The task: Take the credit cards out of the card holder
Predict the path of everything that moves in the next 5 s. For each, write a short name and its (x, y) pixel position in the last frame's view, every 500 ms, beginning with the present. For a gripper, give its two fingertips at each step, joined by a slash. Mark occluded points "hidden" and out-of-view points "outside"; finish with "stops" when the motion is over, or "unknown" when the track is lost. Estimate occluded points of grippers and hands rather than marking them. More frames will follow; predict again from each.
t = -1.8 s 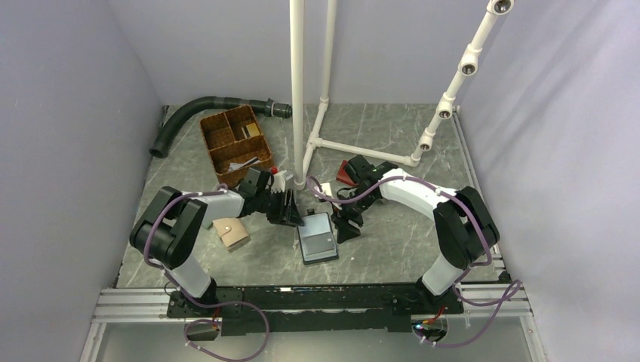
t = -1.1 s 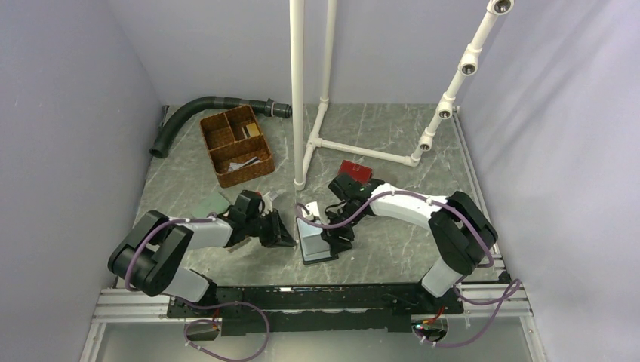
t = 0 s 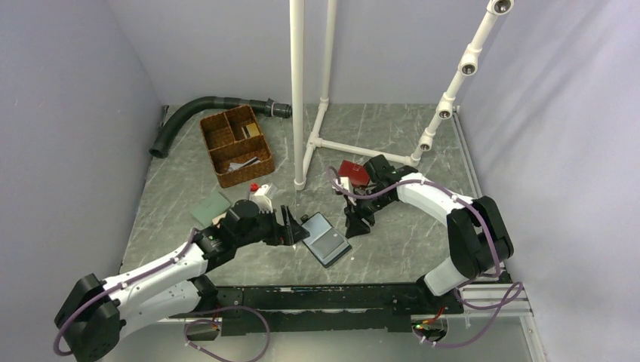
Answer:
black card holder with clear sleeves: (325, 239) (325, 239) (325, 240) (325, 240) (320, 241) (305, 240) (295, 239) (291, 238) (293, 238) (298, 239) (299, 239)
black credit card: (329, 244) (329, 244) (329, 244) (329, 244) (325, 244) (312, 241) (303, 238) (298, 237) (300, 237) (307, 239) (305, 238)
robot's left gripper: (290, 232)/(308, 232) (314, 230)/(329, 239) (321, 235)/(335, 246) (321, 237)/(335, 248) (317, 237)/(329, 244) (303, 234)/(315, 235) (293, 234)/(305, 232) (288, 234)/(300, 230) (292, 234)/(301, 228) (297, 234)/(305, 228) (297, 237)/(306, 229)
robot's right gripper: (346, 236)/(346, 226) (350, 230)/(350, 221) (350, 229)/(351, 220) (351, 229)/(351, 220) (351, 229)/(351, 220) (350, 229)/(350, 220) (350, 229)/(350, 220) (347, 232)/(347, 223) (317, 236)/(317, 235) (306, 230)/(307, 230) (301, 230)/(301, 230)

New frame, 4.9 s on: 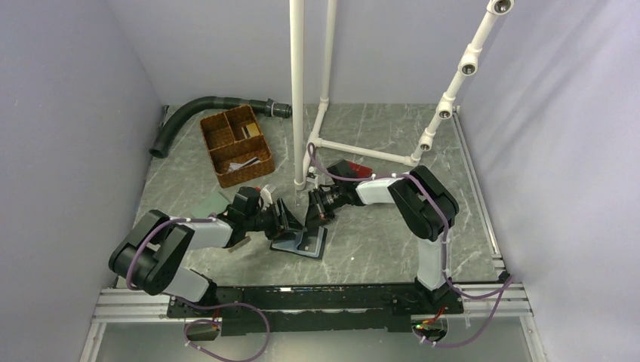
black card holder with clear sleeves: (299, 239) (299, 240) (299, 240) (299, 240) (302, 237) (306, 221) (309, 216) (312, 211) (312, 214) (315, 219) (317, 223)
black credit card: (306, 238) (300, 238) (300, 238) (298, 238) (299, 231) (304, 215) (307, 211) (310, 208) (310, 211) (312, 217) (313, 221)
black credit card: (309, 240) (310, 241) (310, 241) (310, 241) (314, 237) (318, 222) (320, 217) (323, 213) (322, 215) (325, 219) (327, 222)
robot's left gripper: (298, 236)/(306, 229) (293, 237)/(305, 229) (289, 237)/(303, 229) (293, 234)/(297, 232) (297, 231)/(297, 231) (304, 216)/(304, 216) (307, 212)/(307, 212) (310, 209)/(310, 209) (309, 212)/(309, 212) (304, 220)/(304, 220) (304, 224)/(305, 223)
robot's right gripper: (302, 229)/(302, 230) (299, 231)/(299, 231) (298, 231)/(298, 231) (297, 233)/(297, 233) (305, 225)/(309, 223) (314, 221)/(316, 220) (313, 216)/(315, 217) (315, 214)/(315, 214) (317, 216)/(317, 216) (320, 223)/(320, 224) (319, 225)/(319, 225)

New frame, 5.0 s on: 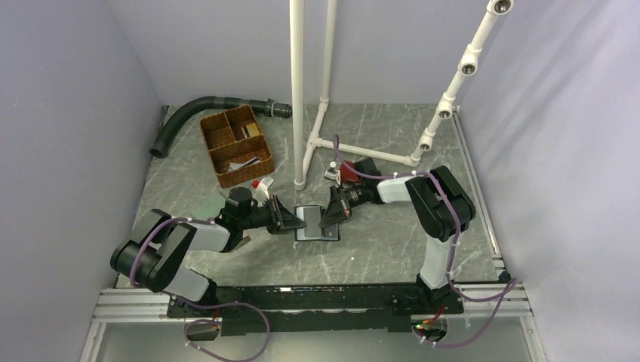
black credit card: (313, 221) (314, 222) (316, 227) (322, 223) (326, 220) (319, 224) (316, 224) (306, 214) (271, 187) (236, 162) (220, 149)
robot's left gripper: (304, 224)/(305, 224) (304, 225)/(304, 225) (295, 231)/(296, 230) (291, 232)/(294, 230) (283, 216)/(295, 210) (295, 215)/(303, 209) (307, 218)/(311, 215) (310, 216)/(310, 216) (256, 174)/(256, 174) (234, 154)/(234, 154) (218, 141)/(218, 141)
robot's right gripper: (319, 226)/(319, 226) (320, 227)/(320, 227) (321, 231)/(321, 231) (326, 230)/(326, 230) (333, 222)/(333, 222) (327, 227)/(327, 227) (324, 229)/(324, 229) (324, 227)/(322, 226) (342, 218)/(344, 209) (353, 204)/(353, 193) (349, 203)/(347, 190)

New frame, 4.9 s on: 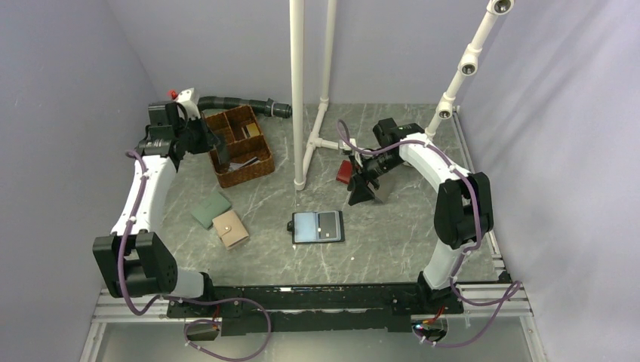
black credit card: (221, 150) (212, 137) (216, 132) (221, 139) hidden hidden (222, 141) stops
robot's left gripper: (219, 141)/(219, 141) (207, 131)/(207, 131) (212, 124)/(212, 124) (202, 123)/(210, 117) (215, 144)/(226, 140) (229, 165)/(245, 163) (234, 191)/(249, 176) (267, 221)/(277, 209) (294, 226)/(301, 221) (312, 226)/(318, 222) (313, 227)/(320, 223)
robot's right gripper: (349, 203)/(348, 190) (346, 201)/(345, 188) (346, 204)/(345, 191) (345, 205)/(345, 192) (346, 211)/(346, 197) (348, 214)/(348, 200) (346, 223)/(348, 211) (335, 217)/(338, 213) (333, 217)/(337, 216) stops

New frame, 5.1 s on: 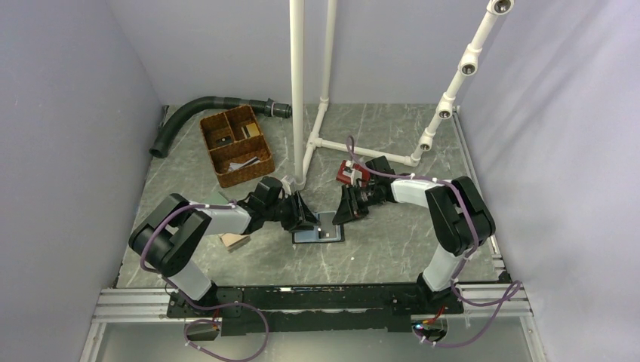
black card holder with clear sleeves: (318, 227) (317, 227) (317, 228) (315, 229) (311, 233) stops
black credit card: (327, 225) (325, 225) (323, 225) (319, 226) (315, 229) (311, 230) (305, 232) (293, 230) (278, 215) (265, 188) (253, 167)
robot's left gripper: (314, 227)/(320, 223) (313, 231)/(320, 226) (314, 231)/(321, 226) (315, 231)/(315, 231) (309, 235)/(309, 235) (304, 235)/(304, 235) (299, 237)/(299, 237) (288, 233)/(288, 233) (273, 219)/(273, 219) (259, 192)/(259, 192) (247, 170)/(247, 170)
robot's right gripper: (333, 222)/(336, 222) (331, 224)/(334, 224) (329, 225)/(330, 225) (327, 224)/(328, 224) (323, 227)/(324, 227) (323, 228)/(323, 228) (323, 229)/(324, 229) (321, 229)/(324, 229) (321, 231)/(325, 228) (328, 229)/(330, 224) (331, 226)/(333, 221)

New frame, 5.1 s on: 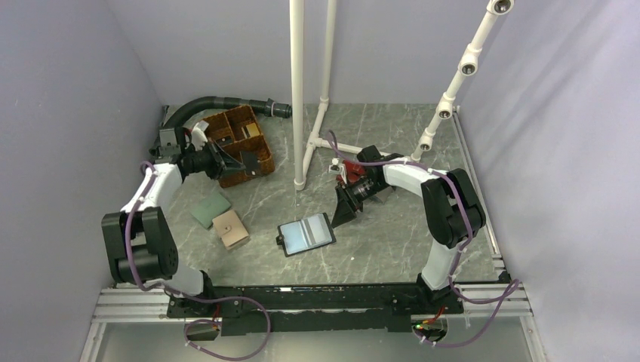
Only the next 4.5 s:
black credit card: (251, 164) (239, 147) (223, 136) stops
robot's left gripper: (244, 167)/(244, 167) (234, 150)/(234, 150) (217, 137)/(217, 137) (211, 137)/(211, 136) (200, 136)/(205, 131) (195, 179)/(212, 162) (263, 226)/(273, 214) (296, 236)/(302, 231) (300, 237)/(306, 232) (302, 236)/(308, 231)
robot's right gripper: (332, 225)/(334, 221) (334, 224)/(336, 220) (334, 223)/(335, 218) (333, 223)/(335, 219) (334, 224)/(335, 219) (329, 231)/(331, 225) (320, 228)/(326, 227) (317, 227)/(324, 226) (316, 228)/(322, 227) (314, 230)/(318, 230)

